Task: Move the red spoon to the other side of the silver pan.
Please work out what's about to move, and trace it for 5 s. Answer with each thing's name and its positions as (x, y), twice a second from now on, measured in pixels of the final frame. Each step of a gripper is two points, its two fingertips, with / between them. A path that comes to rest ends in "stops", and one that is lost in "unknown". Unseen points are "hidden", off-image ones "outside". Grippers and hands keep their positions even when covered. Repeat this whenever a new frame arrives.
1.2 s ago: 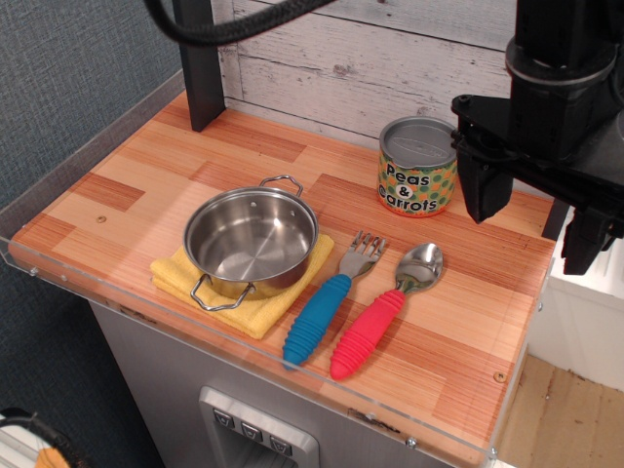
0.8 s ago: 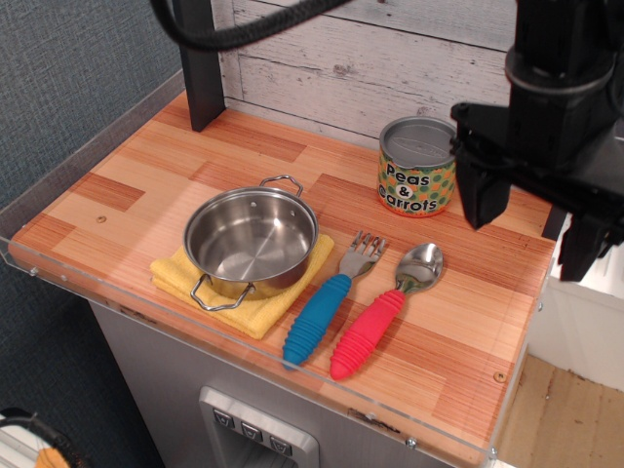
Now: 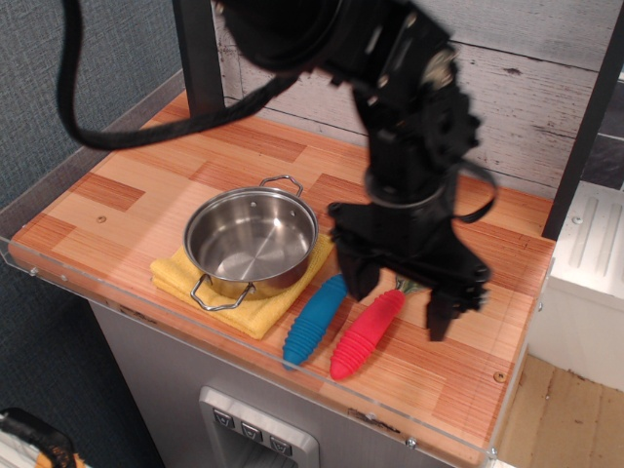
red-handled spoon: (385, 311) (385, 311) (385, 311) (380, 304) (372, 292) (363, 279) (286, 254) (207, 230) (192, 226) (176, 221) (161, 216)
black robot gripper: (359, 299)/(436, 340) (356, 309)/(430, 349) (352, 319)/(424, 357) (350, 313)/(413, 347) (347, 297)/(398, 323) (345, 281)/(382, 299) (269, 255)/(303, 269) (190, 232)/(224, 243) (174, 228)/(205, 240) (158, 224)/(187, 236) (142, 220)/(169, 233)

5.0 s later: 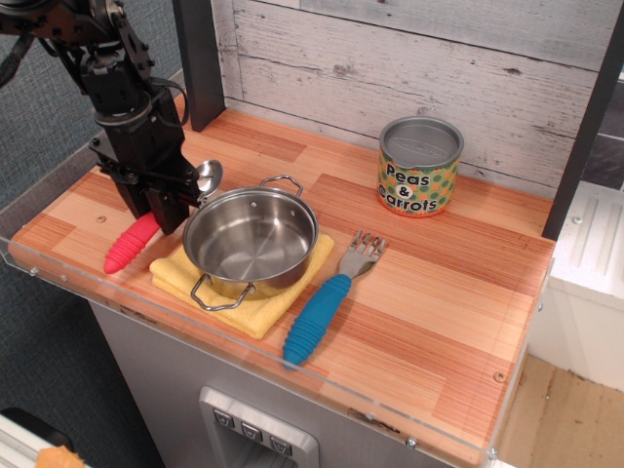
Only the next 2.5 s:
black robot gripper: (142, 220)/(169, 233) (141, 229)/(175, 243) (134, 218)/(181, 236) (136, 193)/(190, 210) (145, 168)/(206, 181) (147, 121)/(211, 133)

